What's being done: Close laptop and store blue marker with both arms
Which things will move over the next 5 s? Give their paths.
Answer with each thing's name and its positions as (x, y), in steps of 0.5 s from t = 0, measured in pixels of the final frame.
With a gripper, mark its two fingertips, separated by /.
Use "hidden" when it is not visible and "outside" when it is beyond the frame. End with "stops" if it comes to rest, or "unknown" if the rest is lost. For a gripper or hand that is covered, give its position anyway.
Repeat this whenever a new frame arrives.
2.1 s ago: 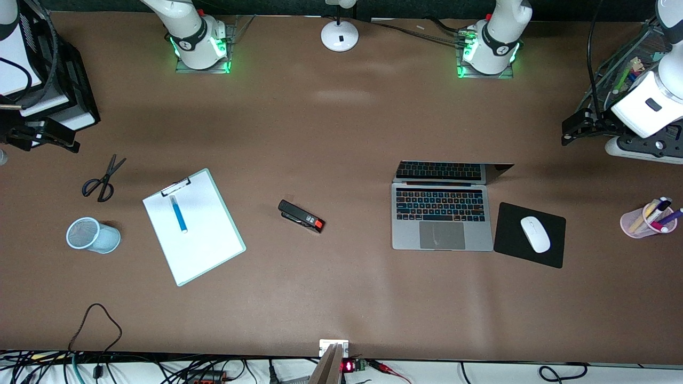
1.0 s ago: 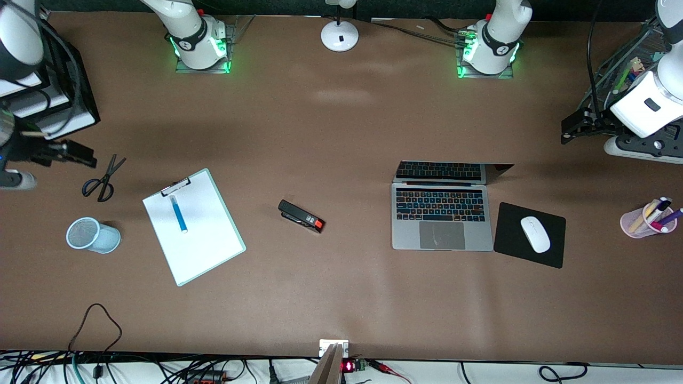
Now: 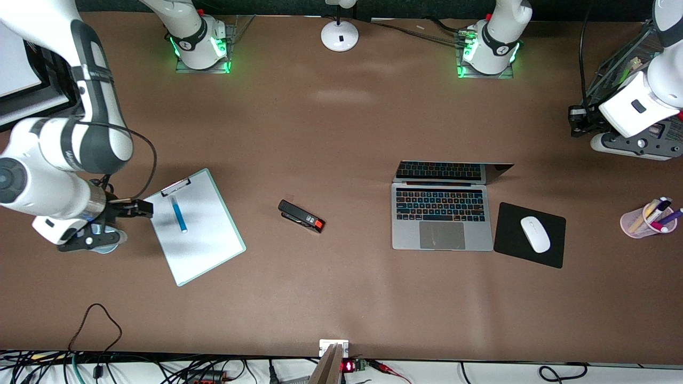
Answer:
blue marker: (178, 213) (178, 213) (178, 213) (178, 213) (178, 213) (178, 213) (178, 213) (178, 213) (176, 217) (173, 221) (169, 226)
robot's left gripper: (571, 134)/(574, 134) (552, 120)/(553, 120) (502, 128)/(502, 128) (465, 145)/(466, 145) (456, 155)/(457, 155) (451, 169)/(452, 169) (446, 189)/(446, 189) (446, 216)/(446, 216) (442, 236)/(442, 237) (438, 242)/(439, 242) (439, 246)/(440, 246)
robot's right gripper: (115, 220)/(149, 215) (132, 223)/(164, 215) (153, 224)/(181, 213) (162, 230)/(189, 218) (170, 232)/(191, 223) (174, 231)/(191, 223) (175, 231)/(190, 225) (177, 230)/(188, 226) (179, 230)/(187, 226) (179, 231)/(185, 229) (176, 238)/(181, 236)

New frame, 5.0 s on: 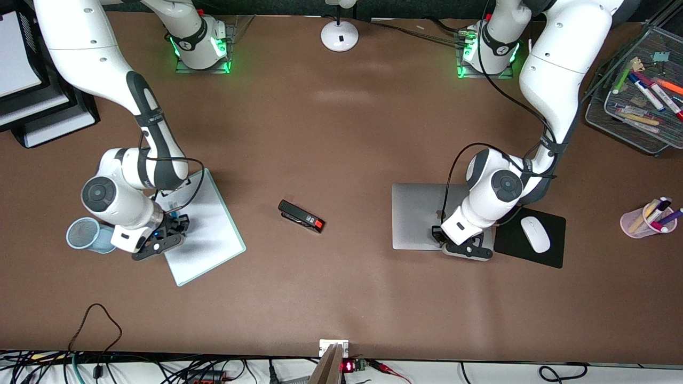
blue marker: (171, 225) (134, 241) (106, 236) (93, 231) (81, 225) (69, 222) (59, 223) (64, 223) (68, 225) (72, 231) (77, 233)
robot's left gripper: (439, 245)/(440, 246) (441, 247)/(441, 247) (459, 225)/(459, 225) (471, 186)/(475, 187) (468, 166)/(497, 171) (486, 145)/(526, 151) (537, 140)/(579, 147) (566, 137)/(608, 141) (564, 132)/(606, 136) stops
robot's right gripper: (176, 237)/(182, 235) (140, 251)/(146, 247) (114, 248)/(120, 243) (109, 237)/(113, 231) (88, 229)/(92, 222) (90, 222)/(92, 215) (75, 229)/(78, 223) (78, 225)/(81, 219) (81, 229)/(84, 223) (80, 237)/(84, 231) (83, 237)/(86, 231)

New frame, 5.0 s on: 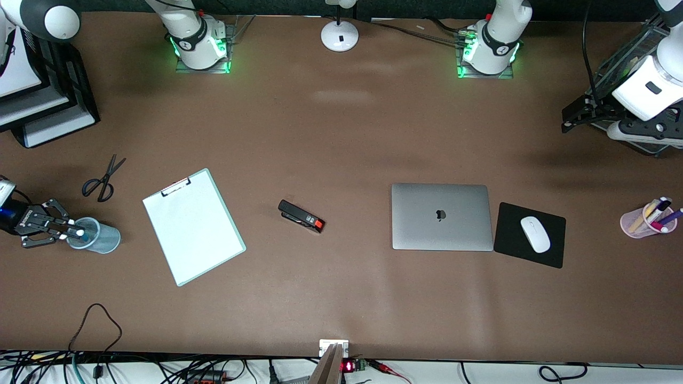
blue marker: (77, 233) (80, 233) (84, 233) (91, 233) (97, 234) stops
robot's right gripper: (83, 237)/(86, 231) (85, 236)/(88, 230) (88, 236)/(91, 231) (90, 236)/(94, 228) (71, 242)/(85, 212) (54, 231)/(66, 197) (53, 226)/(61, 189) (79, 224)/(88, 185) (98, 213)/(120, 181) (108, 188)/(141, 172) (87, 177)/(125, 176)

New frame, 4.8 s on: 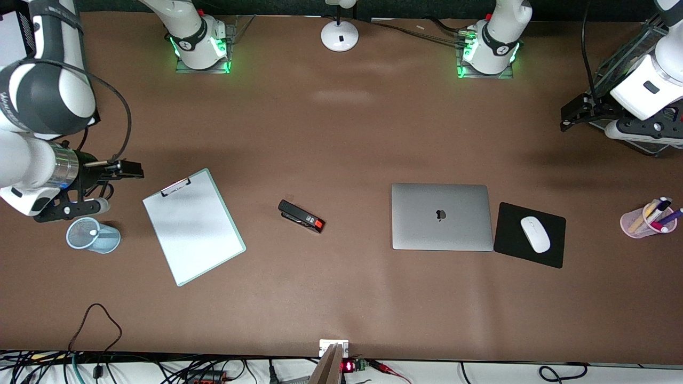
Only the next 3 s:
robot's right gripper: (104, 181)/(140, 175) (44, 172)/(86, 175) (24, 160)/(67, 162) (21, 154)/(64, 157) (23, 149)/(65, 151) (15, 134)/(58, 137) (16, 132)/(59, 135)

